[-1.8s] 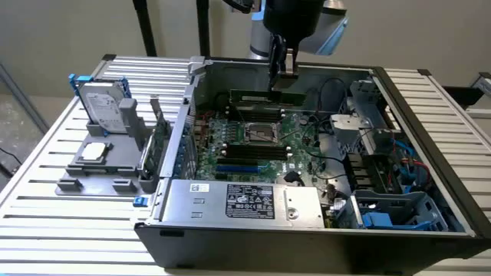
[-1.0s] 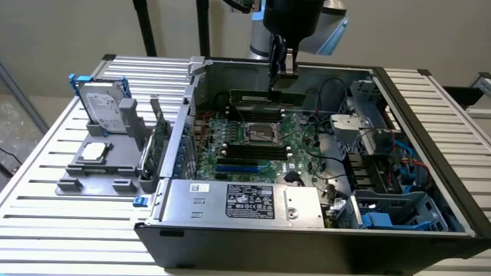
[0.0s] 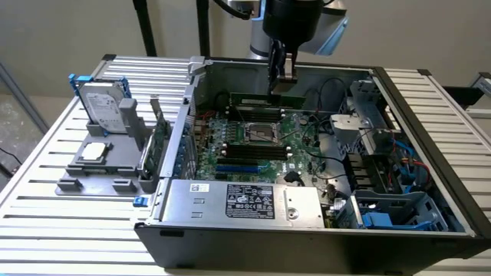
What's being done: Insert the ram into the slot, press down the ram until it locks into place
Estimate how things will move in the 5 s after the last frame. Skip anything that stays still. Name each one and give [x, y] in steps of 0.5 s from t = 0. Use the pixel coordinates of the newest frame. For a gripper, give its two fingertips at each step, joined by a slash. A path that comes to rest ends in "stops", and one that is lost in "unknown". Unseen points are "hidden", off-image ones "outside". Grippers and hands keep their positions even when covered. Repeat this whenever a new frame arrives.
green RAM stick: [267, 100] [266, 104] [266, 108] [265, 112] [264, 116] [263, 119] [263, 123] [262, 126] [262, 130] [261, 133] [260, 136]
gripper: [272, 100]/[272, 101] [271, 104]/[271, 105] [271, 108]/[271, 109] [270, 112]/[270, 113] [268, 116]/[268, 117] [268, 119]/[268, 121] [266, 123]/[267, 124] [265, 126]/[265, 128] [265, 130]/[265, 131] [264, 133]/[264, 134] [263, 136]/[264, 137]

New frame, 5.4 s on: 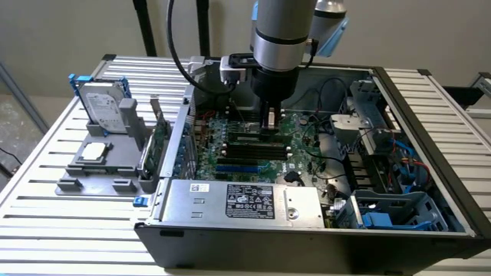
green RAM stick: [260, 138] [260, 140] [259, 142] [259, 143] [259, 144] stops

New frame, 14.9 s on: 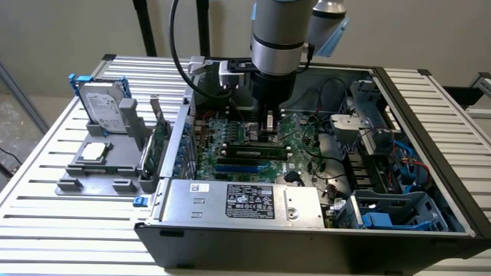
gripper: [262, 141]/[262, 141] [262, 141]/[262, 141] [262, 141]/[262, 141] [262, 141]/[262, 141] [261, 142]/[261, 143] [261, 144]/[261, 144] [259, 145]/[259, 145] [258, 147]/[258, 147] [258, 149]/[258, 149] [257, 150]/[257, 151] [257, 146]/[257, 147]

